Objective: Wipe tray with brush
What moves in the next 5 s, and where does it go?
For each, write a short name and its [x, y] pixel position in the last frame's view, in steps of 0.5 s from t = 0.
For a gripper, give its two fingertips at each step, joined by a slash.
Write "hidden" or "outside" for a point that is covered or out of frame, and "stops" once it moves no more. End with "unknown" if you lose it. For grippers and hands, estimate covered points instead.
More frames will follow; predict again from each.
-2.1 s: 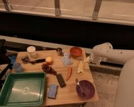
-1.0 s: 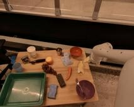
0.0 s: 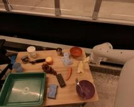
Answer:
robot's right gripper: [86, 62]/[99, 64] [81, 58]/[94, 59] [69, 55]/[82, 54] [62, 56]/[74, 53] [61, 56]/[74, 52] [55, 52]/[66, 46] [43, 51]/[53, 43] [34, 53]/[43, 43] [33, 55]/[42, 45] [32, 59]/[40, 51] [32, 59]/[40, 51]

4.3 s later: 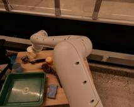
black-handled brush: [33, 61] [33, 61] [33, 61] [33, 61] [34, 60] [34, 60] [37, 60] [39, 57] [38, 58] [32, 63] [28, 68]
orange fruit: [49, 60] hidden hidden hidden hidden hidden hidden [52, 61] stops
robot's right gripper: [33, 57]/[41, 49] [32, 59]/[40, 51] [31, 60]/[39, 51] [29, 62]/[38, 54] [28, 64]/[36, 57] [30, 63]/[34, 60] [32, 63]/[34, 61] [35, 59]/[37, 56] [35, 59]/[37, 57] [30, 66]/[32, 63] [26, 73]/[26, 70]

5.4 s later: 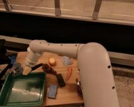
black-handled brush: [26, 70] [24, 77] [22, 86] [24, 89] [25, 83] [22, 85] [24, 87] [29, 80] [26, 80] [24, 81] [22, 82]
robot's right gripper: [25, 74]/[25, 71] [23, 82]/[23, 78] [20, 91]/[20, 87] [23, 96]/[24, 92] [25, 88]/[26, 84] [19, 89]/[20, 85] [21, 96]/[22, 91] [28, 85]/[29, 81] [26, 83]/[26, 79] [18, 95]/[19, 90] [19, 92]/[20, 88]

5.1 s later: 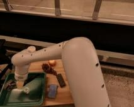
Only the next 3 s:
black-handled brush: [22, 83] [18, 84] [14, 86] [25, 85] [31, 75] [28, 75] [22, 85]
robot's right gripper: [20, 90]/[21, 85] [17, 82]/[17, 78] [12, 92]/[12, 87] [23, 92]/[24, 88] [31, 79]/[32, 76] [27, 79]/[27, 75] [19, 92]/[20, 87]

